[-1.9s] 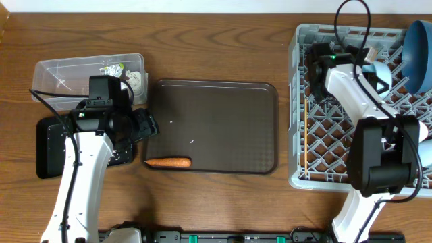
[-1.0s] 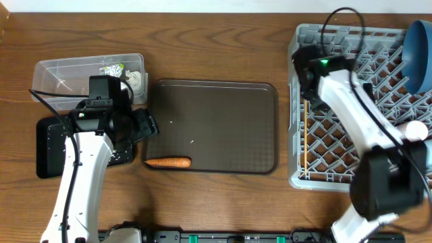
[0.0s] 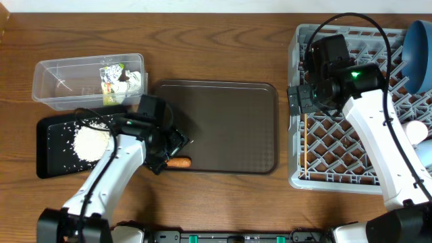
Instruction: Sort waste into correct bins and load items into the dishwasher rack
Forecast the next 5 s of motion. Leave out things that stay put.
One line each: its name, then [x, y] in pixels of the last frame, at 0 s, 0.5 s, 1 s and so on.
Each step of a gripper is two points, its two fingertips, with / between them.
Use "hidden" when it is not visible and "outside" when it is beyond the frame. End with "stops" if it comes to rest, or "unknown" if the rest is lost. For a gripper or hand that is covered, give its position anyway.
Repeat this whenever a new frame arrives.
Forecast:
orange carrot: [169, 162] [169, 160] [169, 159] [170, 150] [156, 140] [115, 134] [78, 144] [78, 151] [78, 155] hidden hidden
robot's left gripper: [167, 163]/[185, 144] [168, 168]/[184, 148] [171, 165]/[180, 153] [172, 156]/[178, 149] [164, 151]/[169, 147] [111, 133]/[115, 128] [73, 148]/[75, 142] [80, 155]/[82, 148] [78, 156]/[85, 139] [126, 110]/[141, 102] [129, 134]/[155, 133]
robot's right gripper: [293, 104]/[329, 98] [293, 104]/[329, 99] [293, 104]/[328, 99] [293, 105]/[329, 99] [293, 105]/[328, 99] [293, 105]/[328, 99] [294, 105]/[329, 99] [294, 105]/[329, 100] [294, 105]/[329, 99] [282, 87]/[317, 82] [309, 94]/[344, 99]

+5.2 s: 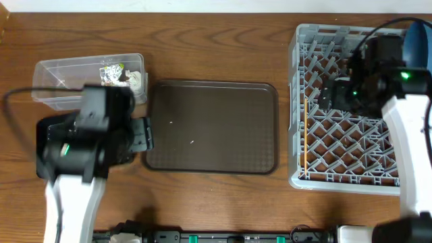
robot's left gripper: [119, 132]/[147, 130] [103, 161]/[142, 159] [102, 163]/[143, 161] [102, 163]/[144, 161] [102, 163]/[144, 161] [102, 163]/[144, 161] [102, 163]/[144, 161] [102, 163]/[144, 161] [102, 163]/[144, 161] [112, 146]/[149, 143] [118, 137]/[153, 136]
robot's right gripper: [320, 99]/[356, 105] [333, 129]/[375, 134] [331, 166]/[373, 171] [332, 166]/[374, 171] [329, 145]/[371, 146] [323, 132]/[363, 132] [312, 140]/[350, 136] stops

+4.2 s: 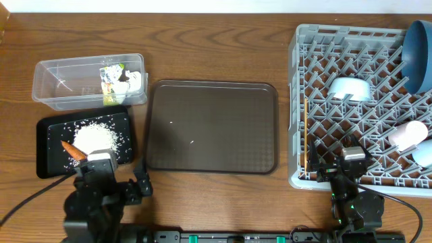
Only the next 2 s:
robot's left gripper: [105, 159]/[144, 156] [114, 137]/[150, 135] [119, 139]/[154, 137] stops

